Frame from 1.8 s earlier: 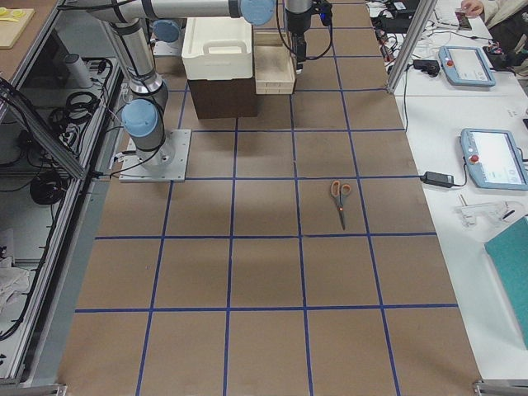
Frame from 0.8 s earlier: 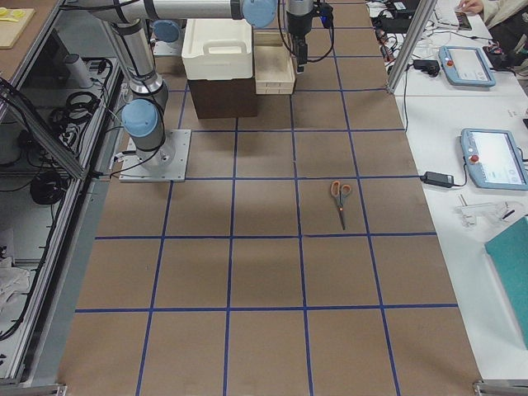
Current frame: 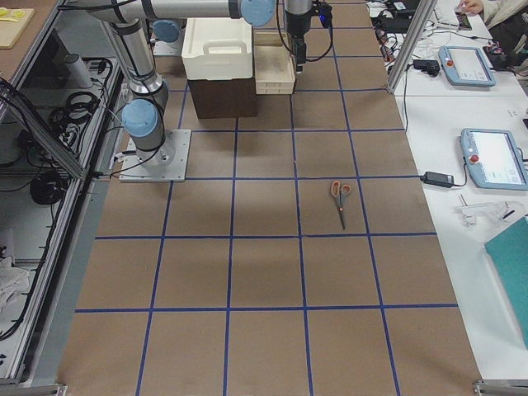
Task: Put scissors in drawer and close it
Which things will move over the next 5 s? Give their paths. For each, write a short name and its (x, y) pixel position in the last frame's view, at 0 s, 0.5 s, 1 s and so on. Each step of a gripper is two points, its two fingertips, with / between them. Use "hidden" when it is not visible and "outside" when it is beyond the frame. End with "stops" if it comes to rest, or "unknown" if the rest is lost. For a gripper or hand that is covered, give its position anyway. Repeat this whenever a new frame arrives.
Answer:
robot's right gripper: (295, 55)/(299, 71) (295, 60)/(304, 75) (300, 89)/(317, 104) (306, 125)/(327, 139) (317, 150)/(339, 161) (317, 168)/(341, 176) (323, 186)/(347, 190) (326, 194)/(350, 197) (332, 200)/(355, 199) (330, 204)/(351, 204) (330, 204)/(349, 204)

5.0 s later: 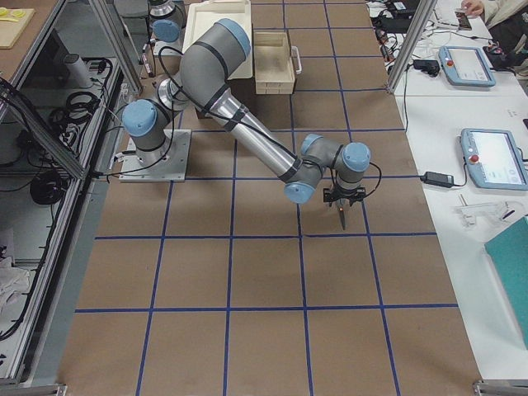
orange-handled scissors: (341, 200) (341, 200) (339, 200) (337, 200) (336, 188) (338, 161) (331, 120) (314, 85) (296, 50) (289, 51) (282, 53)
robot's right gripper: (330, 204)/(349, 204) (328, 203)/(346, 203) (327, 203)/(345, 203) (327, 204)/(344, 204) (331, 201)/(338, 201) (336, 177)/(344, 177) (329, 122)/(337, 121) (309, 75)/(316, 74) (292, 53)/(299, 53) (281, 49)/(288, 49) (276, 53)/(282, 53)

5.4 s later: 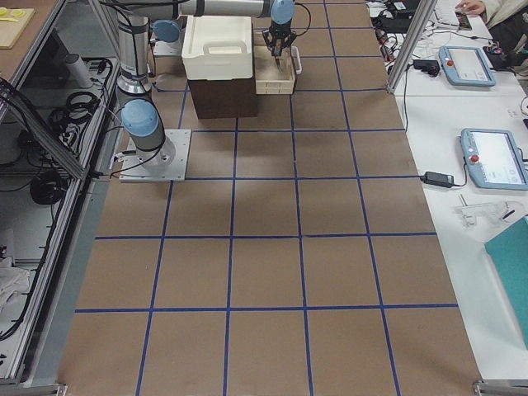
robot's left gripper: outside outside outside outside outside outside outside outside/(291, 0) (306, 9)/(312, 20) (319, 29)/(325, 40) (321, 44)/(326, 56)
robot's right gripper: (273, 55)/(279, 56) (270, 55)/(276, 55) (269, 50)/(287, 50) (280, 44)/(300, 50) (295, 45)/(309, 58) (296, 48)/(306, 62) (298, 47)/(304, 62) (299, 53)/(301, 69) (298, 52)/(297, 69) (294, 50)/(293, 67) (292, 49)/(292, 66)

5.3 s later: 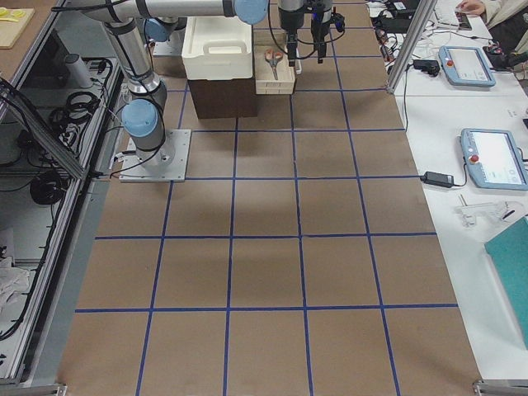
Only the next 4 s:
orange-handled scissors: (273, 61) (273, 61) (260, 61) hidden hidden hidden hidden hidden hidden
wooden drawer with white handle: (275, 64) (275, 64) (262, 63) (253, 63) (248, 62) (242, 62) stops
robot's left gripper: (314, 52)/(318, 64) (299, 54)/(302, 67) (286, 52)/(288, 65) (275, 52)/(277, 65) (267, 52)/(270, 65) (270, 52)/(272, 65) (293, 32)/(294, 44) outside/(286, 7) outside

